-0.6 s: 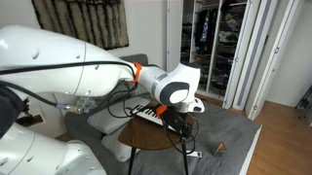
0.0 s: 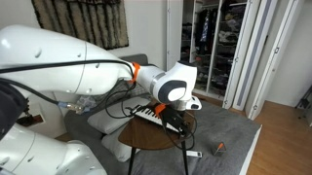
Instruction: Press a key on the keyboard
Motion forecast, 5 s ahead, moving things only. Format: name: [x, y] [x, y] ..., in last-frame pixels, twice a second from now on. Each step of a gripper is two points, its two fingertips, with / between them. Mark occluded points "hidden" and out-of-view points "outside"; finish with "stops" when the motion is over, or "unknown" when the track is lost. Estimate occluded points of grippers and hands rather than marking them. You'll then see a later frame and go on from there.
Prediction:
gripper: [180, 138]/[166, 128] [158, 117]/[145, 114] [154, 111]/[141, 111] [155, 109]/[142, 108] [155, 109]/[146, 108] [150, 110]/[148, 110] [147, 110]/[146, 110] [146, 111]/[146, 111] [146, 112]/[146, 112] [146, 112]/[146, 111] [148, 106]/[146, 106]

